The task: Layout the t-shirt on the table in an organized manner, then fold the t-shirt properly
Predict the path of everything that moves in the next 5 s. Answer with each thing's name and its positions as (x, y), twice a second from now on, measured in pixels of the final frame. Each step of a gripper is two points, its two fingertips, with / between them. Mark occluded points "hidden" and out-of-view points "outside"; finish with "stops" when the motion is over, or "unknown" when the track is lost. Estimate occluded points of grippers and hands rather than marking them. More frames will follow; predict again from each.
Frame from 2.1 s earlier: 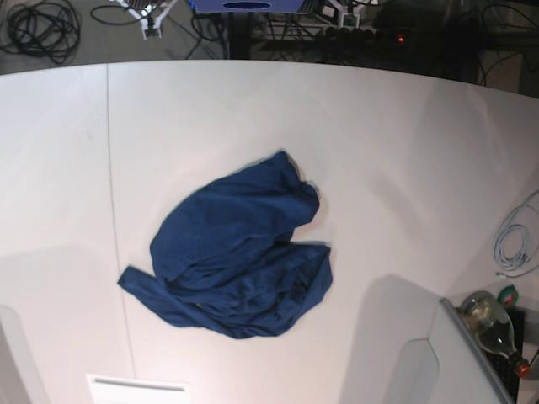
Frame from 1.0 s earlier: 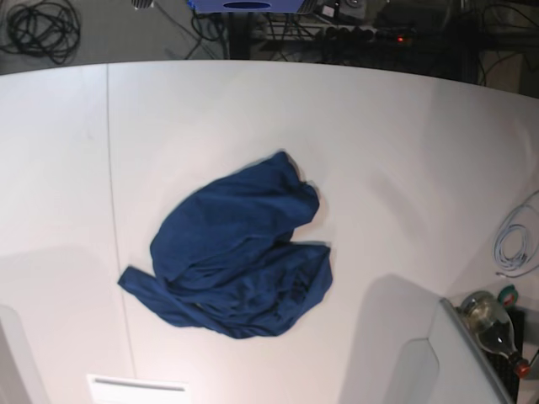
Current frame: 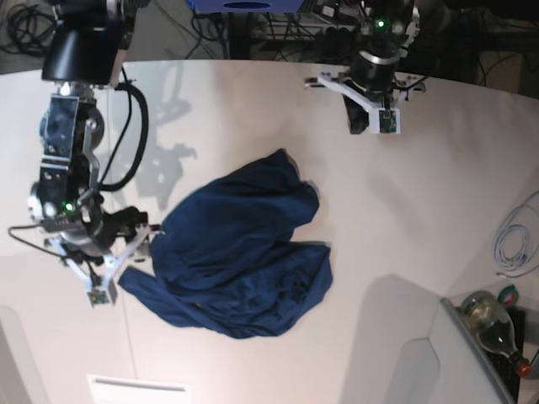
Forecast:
navy blue t-shirt: (238, 254) (238, 254) (238, 254) (238, 254) (238, 254) (230, 248) (222, 239) (220, 235) (219, 234) (218, 231) (196, 225)
robot's left gripper: (355, 129)/(354, 129) (362, 128)/(350, 129) (374, 132)/(364, 132) (391, 129)/(380, 129) (388, 117)/(378, 118) (384, 118)/(384, 118) (327, 172)/(327, 172) (268, 173)/(268, 173) (267, 161)/(267, 161) (268, 152)/(268, 152) (275, 146)/(275, 146)
robot's right gripper: (140, 259)/(106, 261) (165, 254)/(134, 256) (124, 232)/(124, 232) (137, 262)/(112, 250) (171, 259)/(147, 250) (128, 249)/(128, 248) (110, 170)/(109, 170) (96, 179)/(66, 186) (191, 226)/(164, 245) (193, 243)/(191, 244) (104, 294)/(101, 294)

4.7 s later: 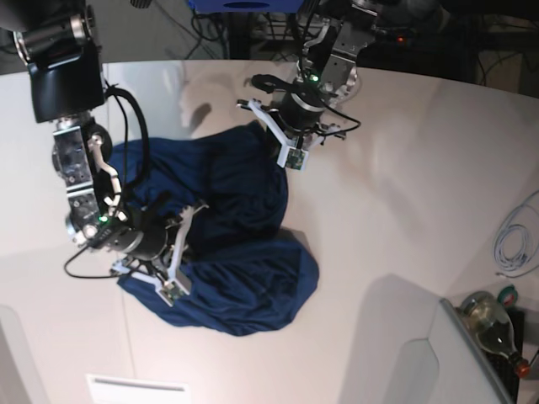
navy blue t-shirt: (217, 230) (181, 222) (159, 217) (157, 217) (157, 217) (155, 216) (164, 227) (167, 217) (164, 247) (120, 320) (151, 254)
robot's left gripper: (274, 147)/(274, 147) (276, 139)/(276, 139) (310, 137)/(310, 137) (337, 135)/(337, 135) (343, 183)/(309, 196) (277, 223)/(242, 232) (309, 229)/(309, 229) (344, 167)/(343, 167) (328, 299)/(328, 300) outside (341, 237)/(341, 237)
robot's right gripper: (191, 259)/(190, 260) (44, 273)/(43, 273) (20, 241)/(0, 224) (44, 181)/(26, 157) (67, 167)/(65, 166) (61, 162)/(59, 160) (37, 177)/(35, 176) (30, 157)/(29, 156) (11, 258)/(9, 257) outside (48, 222)/(46, 221)

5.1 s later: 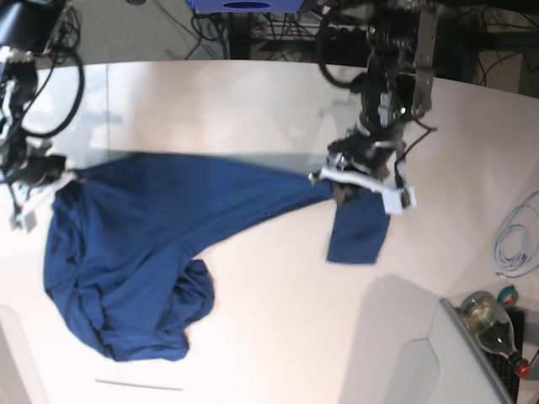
navy blue t-shirt: (162, 234) (167, 217) (173, 200) (173, 200) (173, 200) (169, 200) (166, 200) (164, 201) (164, 203) (164, 203) (156, 201)
robot's left gripper: (340, 199)/(340, 199) (344, 146)/(344, 147) (318, 141)/(318, 141) (352, 146)/(326, 154) (366, 143)/(340, 152) (364, 156)/(338, 165) (369, 167)/(348, 172) (393, 142)/(393, 142) (408, 134)/(408, 135) (402, 151)/(402, 151) (351, 158)/(350, 158)
robot's right gripper: (64, 196)/(62, 195) (70, 135)/(67, 133) (40, 178)/(17, 166) (63, 231)/(38, 224) (32, 232)/(31, 232) outside (44, 238)/(20, 235) (175, 275)/(151, 283) (162, 270)/(161, 270) (183, 209)/(182, 210) (129, 140)/(127, 141)

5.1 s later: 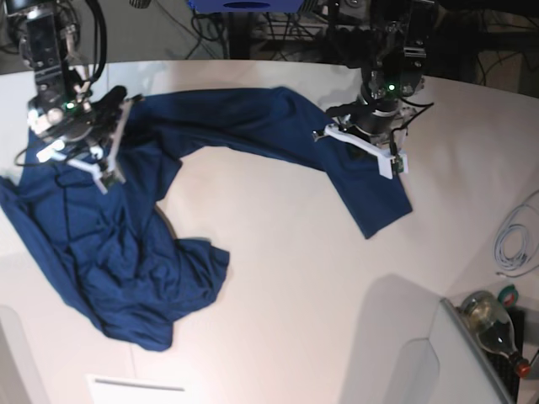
navy blue t-shirt: (154, 200) (154, 200) (154, 200) (154, 200) (154, 200) (164, 202) (173, 204) stops
robot's left gripper: (352, 154)/(352, 154) (393, 143)/(393, 143) (405, 135)/(405, 135) (404, 136)/(404, 136) (405, 136)/(405, 136) (407, 137)/(406, 137) (406, 145)/(406, 146) (392, 175)/(363, 185) (355, 195)/(309, 206) (345, 202)/(298, 208) (355, 178)/(309, 184)
robot's right gripper: (114, 146)/(105, 151) (205, 169)/(187, 183) (202, 162)/(185, 175) (185, 179)/(168, 191) (188, 205)/(187, 206) (300, 322)/(298, 323) (371, 225)/(370, 227) (369, 228)/(368, 229) (349, 239)/(348, 241) (336, 241)/(335, 242) (349, 220)/(348, 222)

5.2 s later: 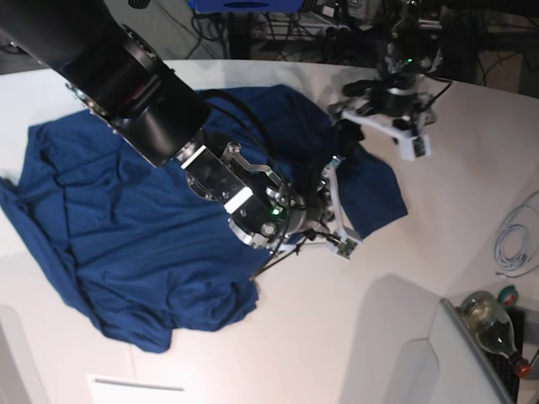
navy blue t-shirt: (177, 203) (177, 203) (177, 203) (177, 203) (177, 203) (175, 205) (173, 207) (173, 207) (171, 208) (167, 212) (172, 220)
robot's left gripper: (391, 141)/(347, 152) (387, 154)/(342, 164) (343, 188)/(299, 197) (307, 208)/(306, 208) (312, 201)/(311, 201) (317, 267)/(316, 267) (314, 266)/(313, 266) (317, 264)/(316, 264) (325, 262)/(324, 262) (342, 222)/(342, 222) (357, 170)/(356, 170)
robot's right gripper: (337, 211)/(336, 213) (359, 207)/(334, 242) (203, 256)/(163, 277) (9, 187)/outside (42, 143)/(16, 131) (137, 110)/(104, 136) (274, 92)/(253, 131) (318, 77)/(301, 114) (296, 88)/(296, 89) (230, 143)/(229, 144) (186, 284)/(185, 285)

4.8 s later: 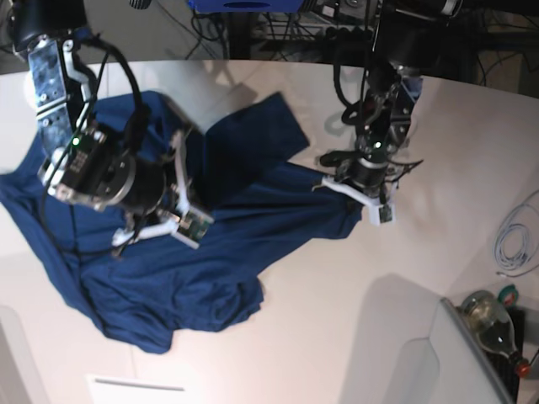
navy blue t-shirt: (166, 217) (180, 223) (182, 221) (181, 221) (179, 220) (175, 242) (170, 302) (165, 363) (152, 318) (177, 228) (190, 212)
robot's left gripper: (353, 198)/(352, 198) (355, 143)/(354, 143) (350, 126)/(349, 126) (346, 123)/(345, 123) (346, 123)/(345, 124) (355, 133)/(354, 133) (321, 263)/(320, 263) outside (318, 323)/(317, 323) (336, 134)/(335, 134) (363, 125)/(362, 125)
robot's right gripper: (204, 212)/(203, 212) (189, 296)/(180, 303) (49, 163)/(19, 150) (58, 133)/(32, 116) (72, 124)/(53, 114) (8, 120)/(6, 119) (31, 240)/(29, 240) outside outside (17, 163)/(15, 163) (3, 149)/(2, 149)

